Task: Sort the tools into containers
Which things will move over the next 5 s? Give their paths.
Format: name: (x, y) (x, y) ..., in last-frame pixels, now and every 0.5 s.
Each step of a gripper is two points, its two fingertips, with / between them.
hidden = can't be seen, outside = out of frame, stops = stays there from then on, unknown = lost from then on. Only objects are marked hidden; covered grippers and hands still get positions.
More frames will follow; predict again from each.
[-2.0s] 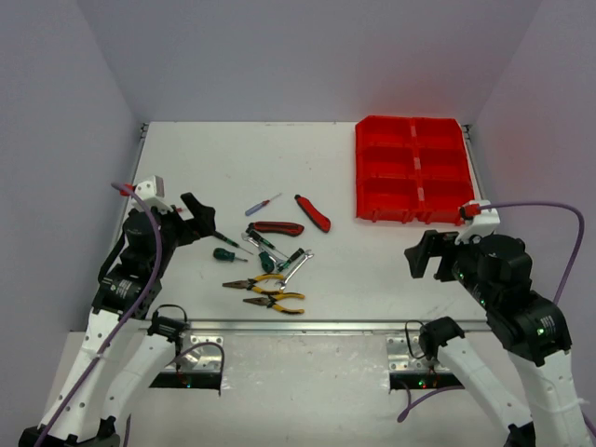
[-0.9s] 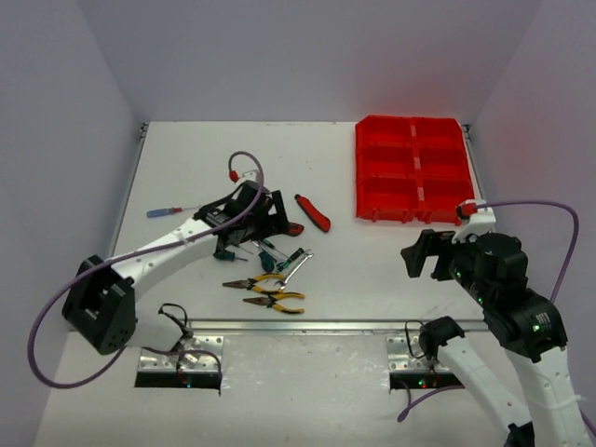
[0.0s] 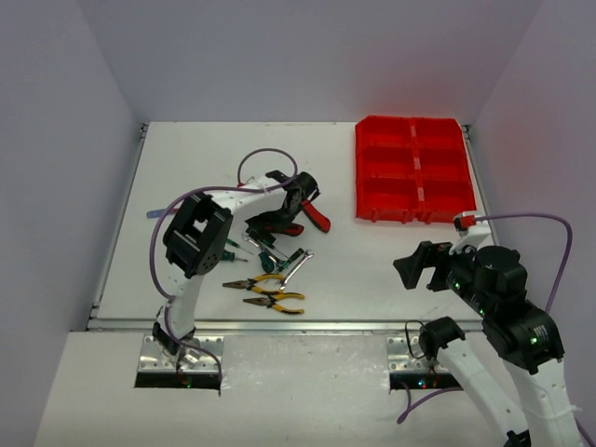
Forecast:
red and black utility knife: (276, 228) (276, 230) (278, 229) (296, 211) (313, 222) (328, 228) (345, 210) (362, 192) (372, 182) hidden hidden
robot's left gripper: (268, 238)/(286, 218) (271, 235)/(281, 226) (275, 232)/(280, 226) (293, 209)/(302, 206) (316, 229)/(322, 233) (326, 234)/(330, 239) (330, 233)/(335, 238) (285, 212)/(317, 216) (213, 220)/(248, 215) (207, 235)/(242, 239) (213, 235)/(248, 241)
robot's right gripper: (395, 260)/(427, 256) (395, 262)/(427, 257) (394, 262)/(425, 257) (374, 248)/(404, 245) (336, 220)/(355, 219) (326, 220)/(340, 218) (327, 218)/(330, 218) (340, 197)/(343, 197) (411, 127)/(414, 129) (447, 106)/(450, 108) (441, 103)/(444, 105)

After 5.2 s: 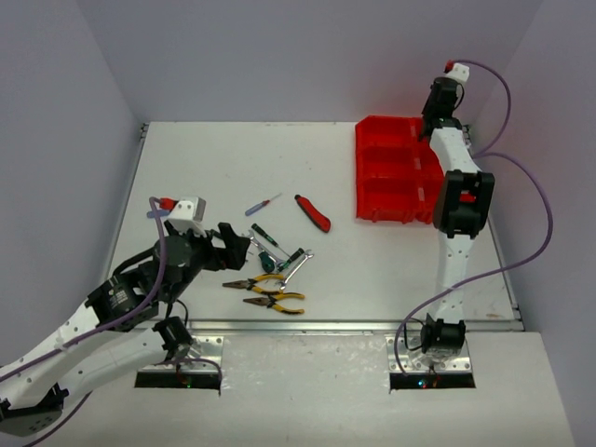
red utility knife: (314, 213) (314, 213) (314, 213) (314, 213) (312, 214) (324, 203) (372, 159) (420, 114) (432, 114) hidden hidden
robot's left gripper: (213, 234)/(247, 240) (210, 234)/(244, 239) (204, 234)/(239, 236) (183, 235)/(218, 230) stops
robot's right gripper: (436, 104)/(439, 105) (427, 117)/(451, 127) (391, 99)/(421, 103) (287, 195)/(312, 181) (297, 218)/(315, 207) (301, 212)/(310, 206) (304, 207)/(309, 204) (419, 96)/(425, 100) (447, 100)/(451, 106) (460, 98)/(465, 104) (452, 105)/(457, 110)

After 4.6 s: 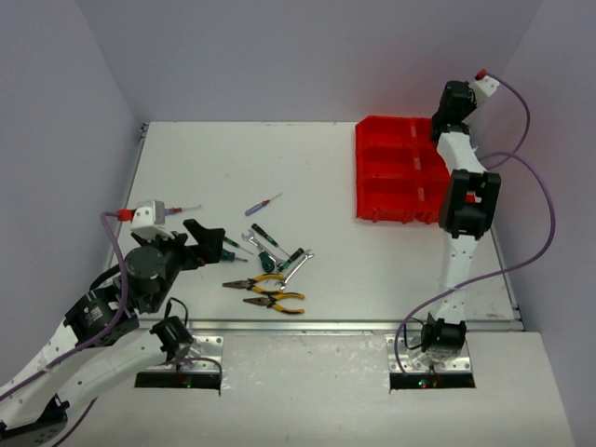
stubby green screwdriver: (268, 264) (268, 264) (268, 264) (268, 264) (268, 264) (268, 264) (269, 266) (270, 267) (268, 262) (323, 217) (413, 151)
robot's left gripper: (187, 233)/(222, 230) (187, 233)/(222, 230) (185, 233)/(219, 230) (180, 234)/(215, 229) (162, 235)/(197, 221) (155, 235)/(189, 220) stops
robot's right gripper: (459, 99)/(464, 104) (450, 108)/(455, 113) (437, 102)/(455, 116) (415, 60)/(442, 76) (310, 129)/(341, 126) (274, 235)/(296, 221) (258, 263)/(272, 251) (263, 264)/(269, 259) (261, 261)/(265, 258) (272, 222)/(277, 219) (416, 147)/(421, 148)

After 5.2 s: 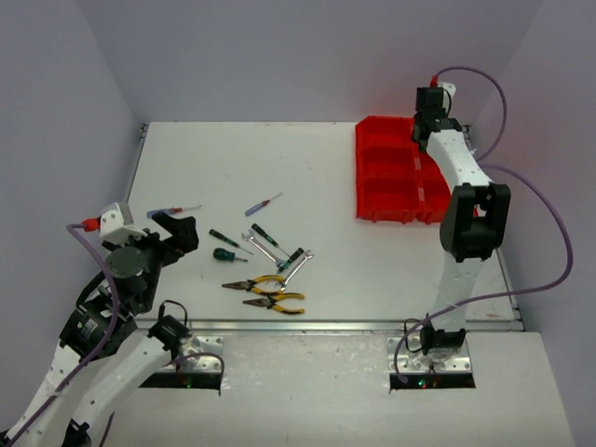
stubby green screwdriver: (227, 255) (227, 255) (227, 255) (227, 255) (227, 255) (227, 255) (229, 257) (272, 241) (407, 155) (431, 159) (436, 167)
robot's right gripper: (425, 138)/(430, 139) (440, 156)/(444, 157) (424, 149)/(449, 156) (299, 181)/(326, 178) (230, 231)/(255, 215) (227, 259)/(242, 242) (218, 260)/(224, 251) (232, 252)/(237, 245) (405, 145)/(414, 147) (442, 160)/(450, 165) (440, 155)/(448, 161)

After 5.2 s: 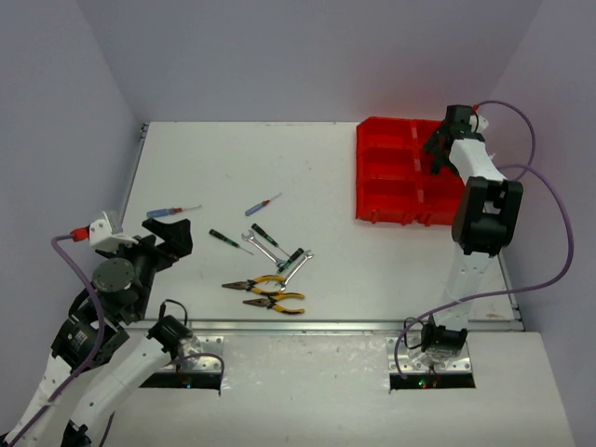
thin black and green screwdriver: (268, 238) (268, 238) (268, 238) (268, 238) (269, 238) (279, 233) (295, 225) (306, 220) (312, 221) (326, 206) (420, 193)
robot's right gripper: (431, 154)/(452, 170) (396, 139)/(426, 150) (291, 221)/(322, 213) (265, 251)/(286, 240) (260, 250)/(270, 241) (264, 238)/(271, 231) (271, 235)/(281, 227) (305, 210)/(318, 206) (307, 219)/(310, 218) (326, 191)/(326, 191) (434, 186)/(435, 187)

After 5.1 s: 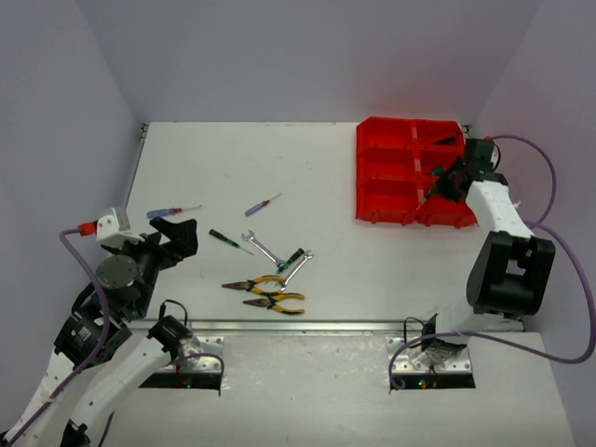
thin black and green screwdriver: (432, 191) (444, 195) (445, 200) stops
robot's right gripper: (435, 189)/(436, 189) (450, 193)/(451, 193) (450, 197)/(450, 197) (449, 198)/(449, 199) (449, 196)/(450, 196) (439, 176)/(457, 199) (349, 161)/(377, 167) (262, 248)/(292, 238) (216, 254)/(231, 237) (221, 242)/(221, 242) (223, 226)/(223, 226)

